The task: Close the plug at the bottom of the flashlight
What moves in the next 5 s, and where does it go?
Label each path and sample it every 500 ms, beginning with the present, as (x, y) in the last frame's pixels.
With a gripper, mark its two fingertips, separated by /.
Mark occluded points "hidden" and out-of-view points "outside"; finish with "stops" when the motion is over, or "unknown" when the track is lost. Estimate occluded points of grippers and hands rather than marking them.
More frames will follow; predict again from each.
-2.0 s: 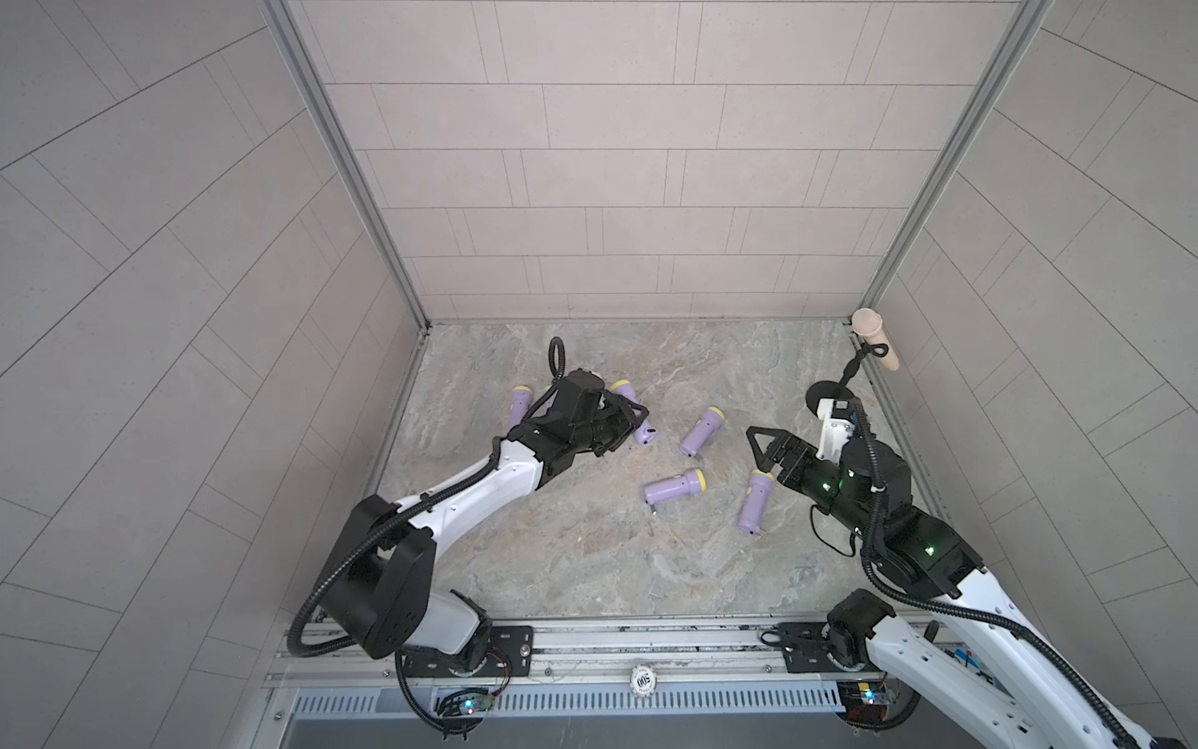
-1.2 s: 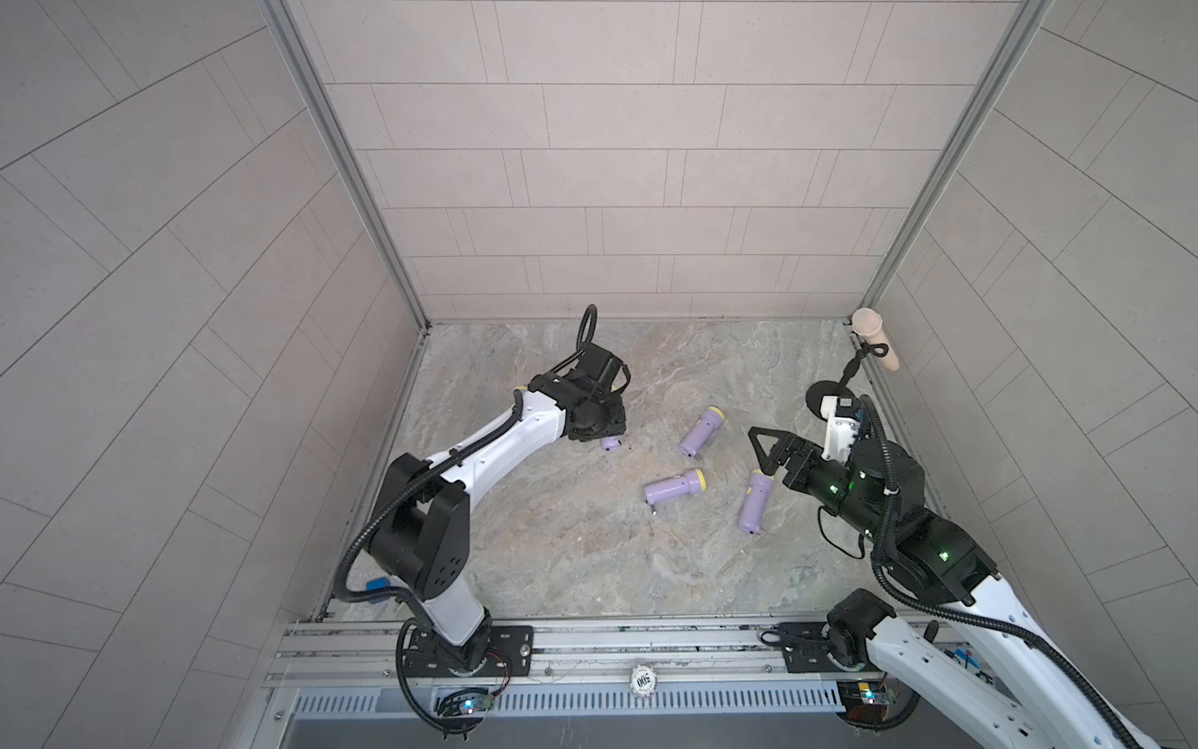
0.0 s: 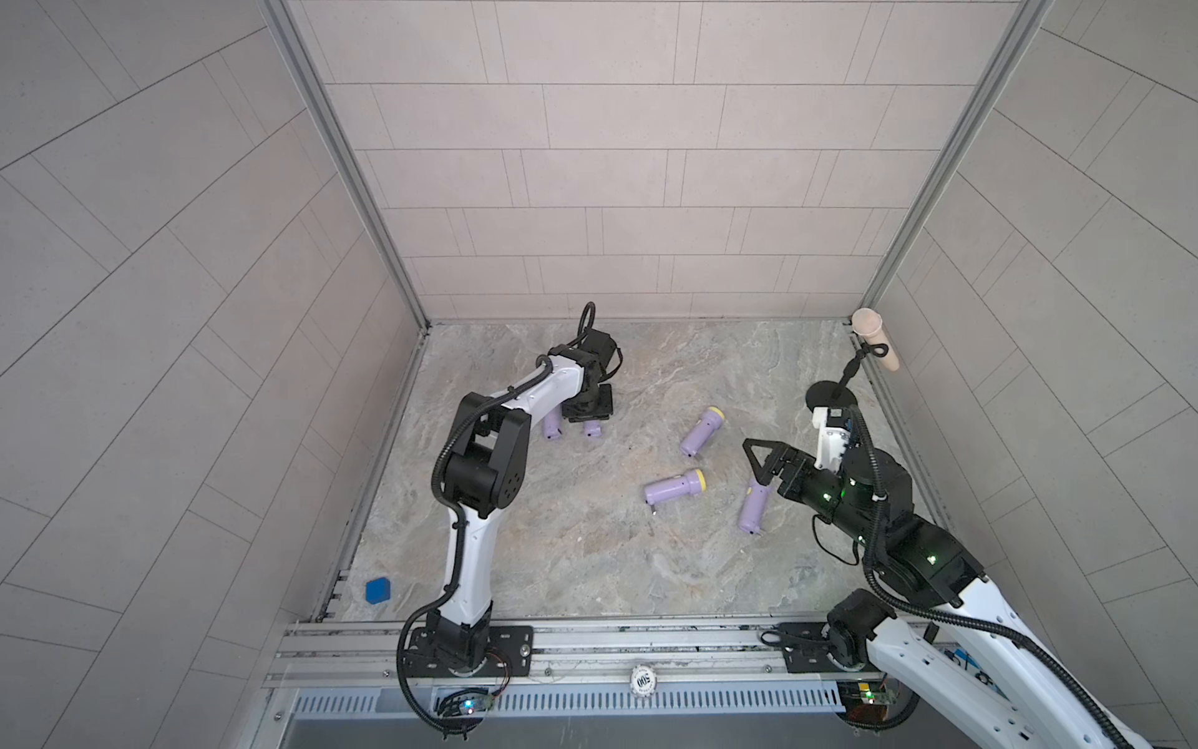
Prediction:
left gripper: (605, 414)/(582, 414) (602, 413)/(579, 413) (599, 412)/(577, 412) (599, 412)/(576, 412) (600, 413)/(576, 413) (601, 414)/(575, 414) (606, 410)/(570, 410) (612, 395)/(574, 395) (636, 414)/(598, 408) (659, 473)/(632, 453) (671, 515)/(650, 483)

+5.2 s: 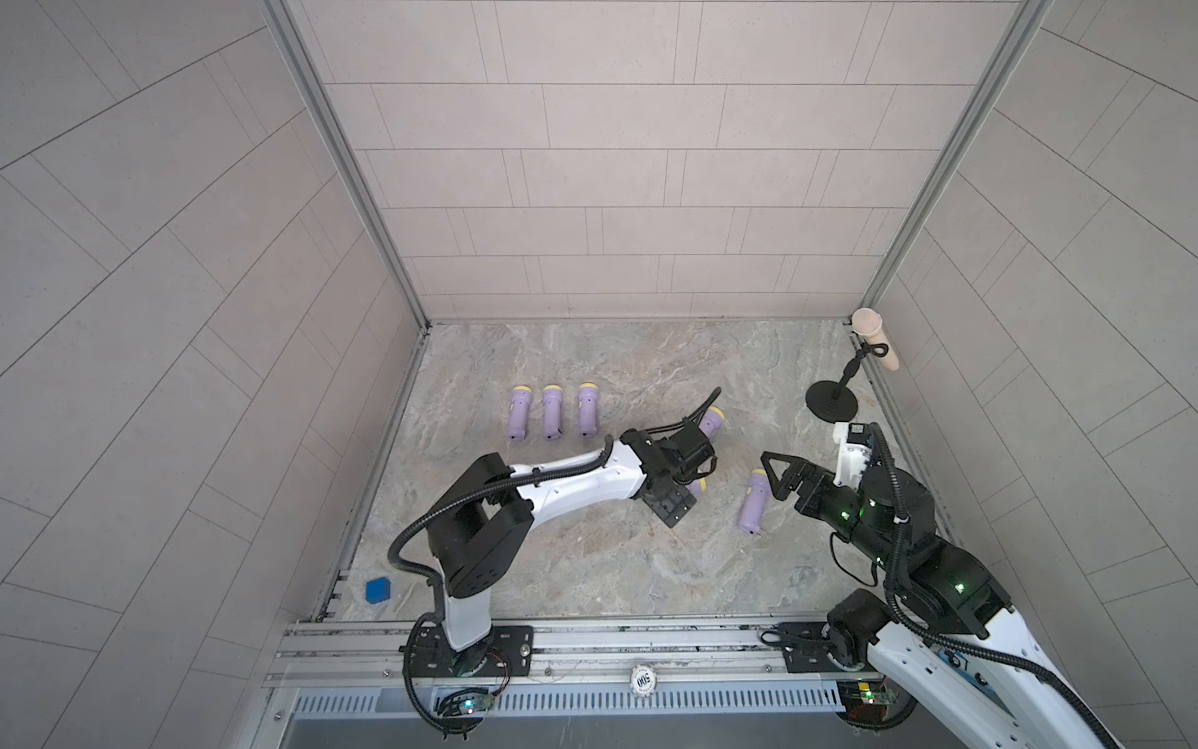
left gripper: (674, 521)/(653, 487) (676, 522)/(659, 487) (680, 517)/(663, 481) (678, 513)/(665, 479) (676, 509)/(665, 479) (674, 506)/(665, 479) (675, 503)/(666, 479) (675, 501)/(667, 478) (676, 500)/(668, 477) (672, 502)/(663, 479) (668, 487)/(653, 468)

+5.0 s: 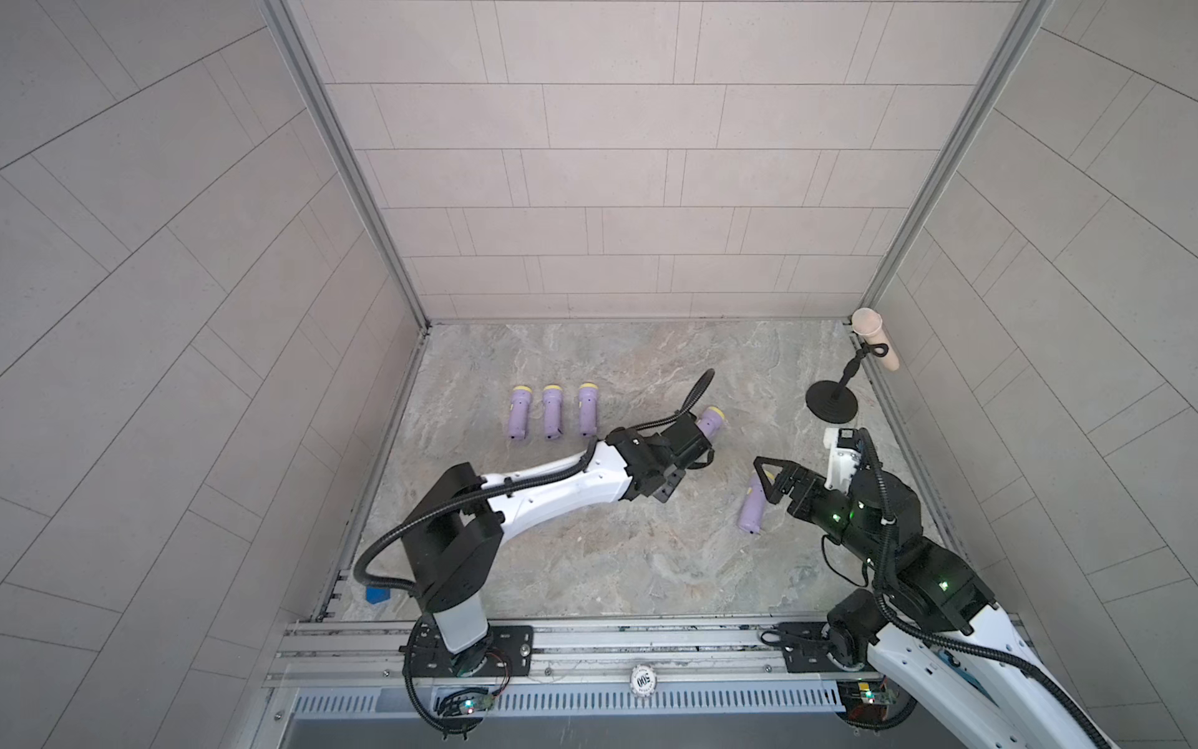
purple flashlight with yellow rim: hidden (651, 438) (644, 426) (637, 414) (630, 403) (638, 396) (645, 397) stops
left gripper: (668, 487)/(653, 468) (663, 455)/(640, 448) (656, 439)/(632, 437) (652, 422)/(629, 424) (648, 404)/(627, 411) (655, 395)/(635, 404) (661, 393)/(641, 404) stops
right gripper: (754, 459)/(771, 502) (747, 446)/(767, 491) (744, 432)/(766, 477) (738, 427)/(762, 471) (731, 424)/(757, 469) (712, 425)/(740, 468) (696, 424)/(724, 467) (688, 422)/(717, 465) (683, 421)/(711, 464) (679, 420)/(704, 460) (675, 419)/(697, 454)

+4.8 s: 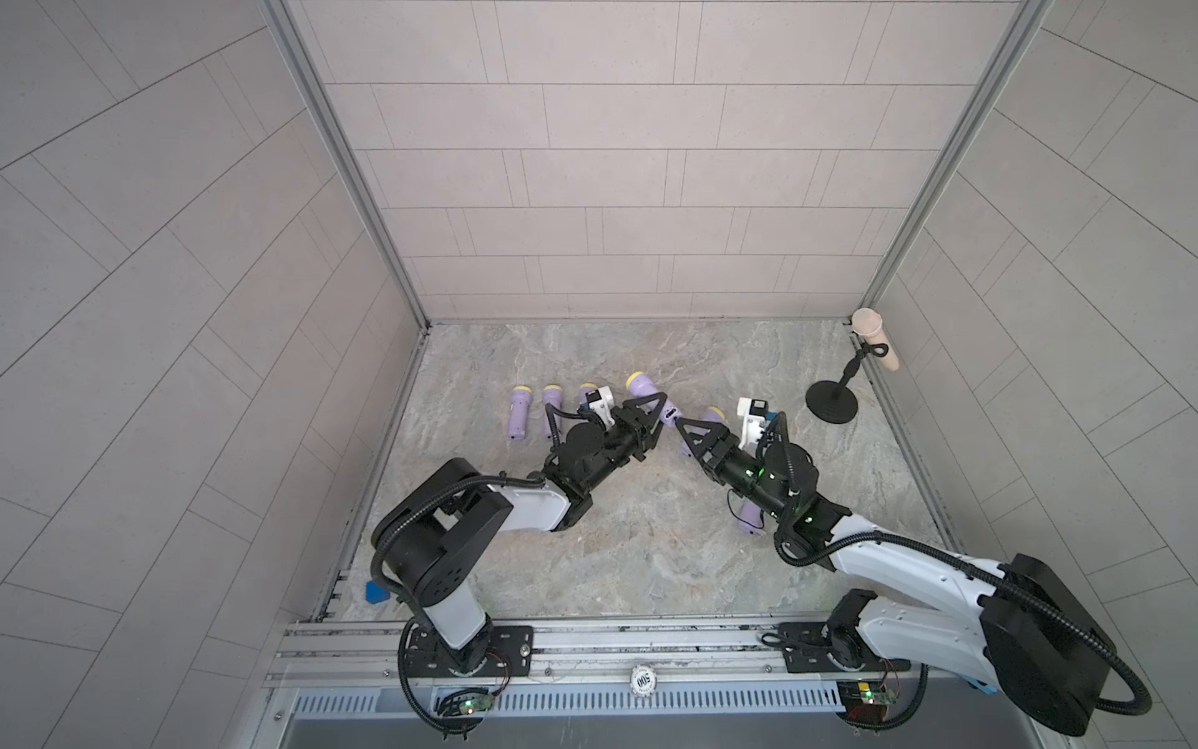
right gripper: (676, 419)/(700, 457) (674, 418)/(693, 449) (671, 416)/(687, 444) (672, 414)/(682, 435) (672, 414)/(678, 427) (671, 413)/(676, 423) (670, 412)/(674, 420) (670, 412)/(674, 419) (670, 412)/(674, 418) (670, 412)/(674, 418) (683, 412)/(687, 418)

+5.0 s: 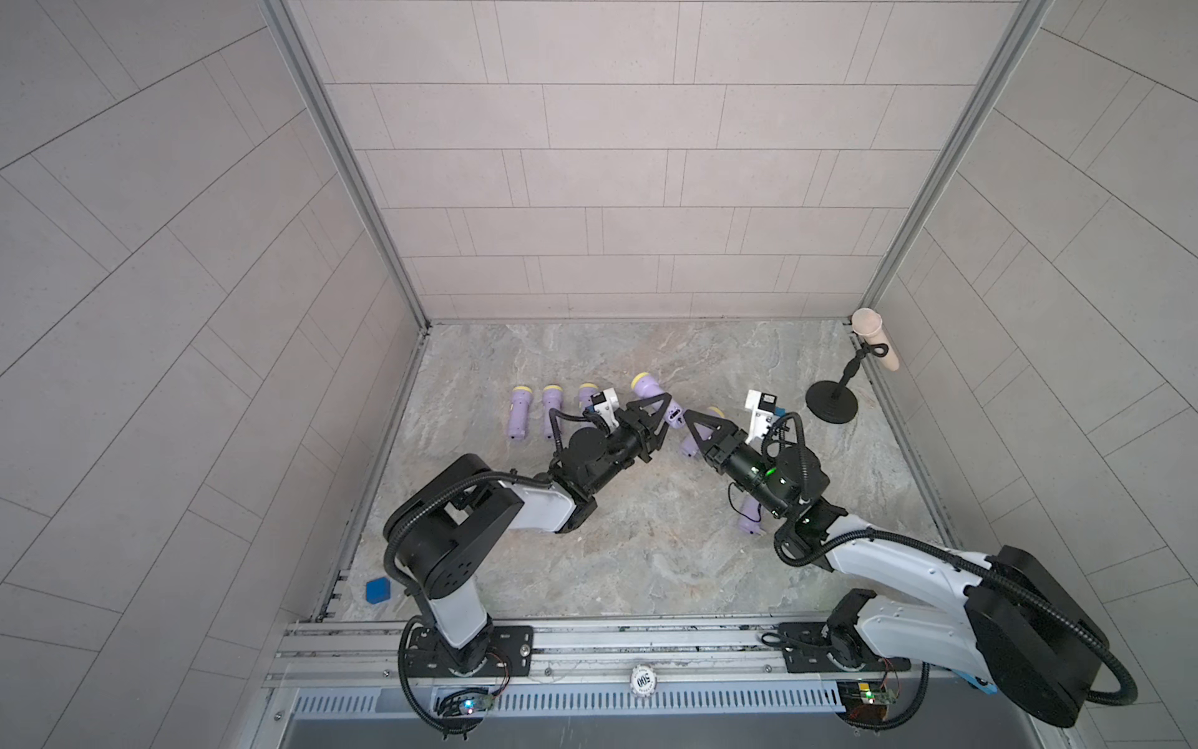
right gripper: (683, 412)/(687, 418) (682, 415)/(685, 422) (678, 418)/(680, 424) (675, 417)/(678, 423) (674, 416)/(678, 423) (674, 416)/(677, 423) (672, 416)/(675, 422) (670, 414)/(673, 420) (670, 416)/(672, 421) (677, 420)/(681, 428) (699, 420)/(709, 443)

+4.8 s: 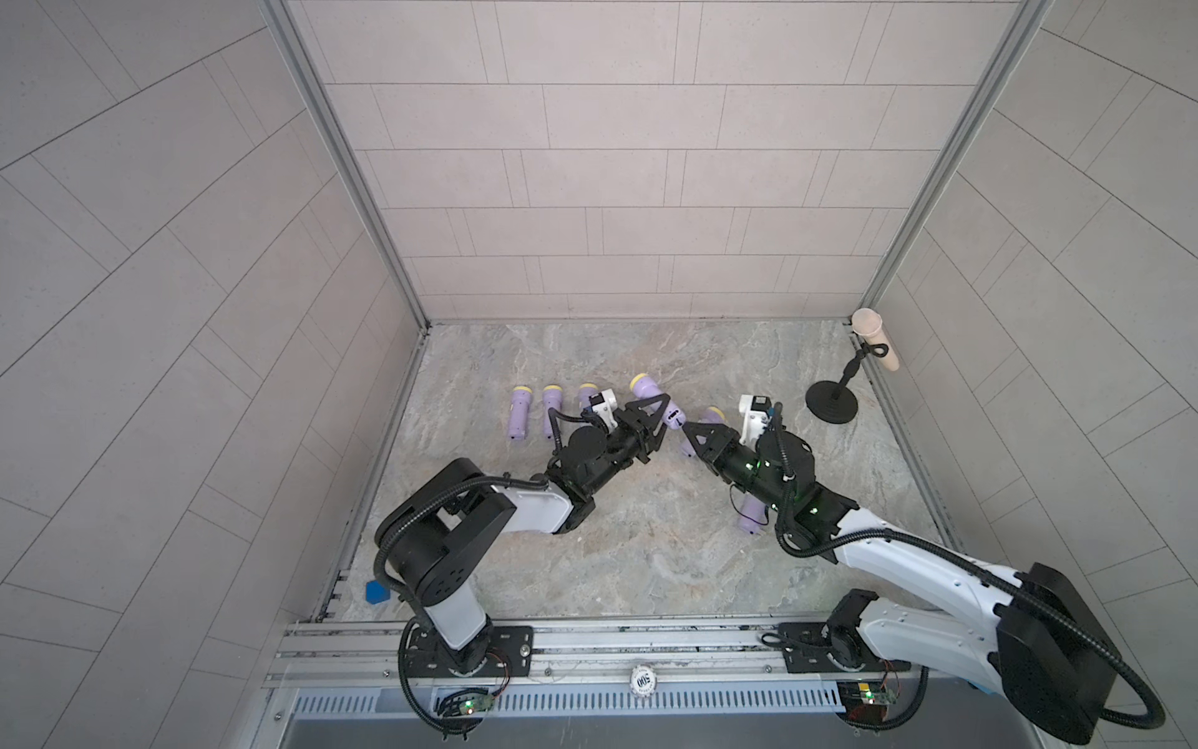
purple flashlight with yellow rim: (657, 401) (648, 410) (640, 410) (635, 421) (636, 412) (627, 412) stops
left gripper: (668, 395)/(651, 408) (661, 406)/(642, 416) (655, 410)/(633, 418) (648, 427)/(623, 427) (650, 416)/(625, 414) (640, 416)/(616, 414) stops
right gripper: (681, 423)/(687, 433) (726, 416)/(743, 459) (752, 434)/(767, 481) (754, 444)/(771, 494) (754, 451)/(773, 504) (754, 459)/(775, 509) stops

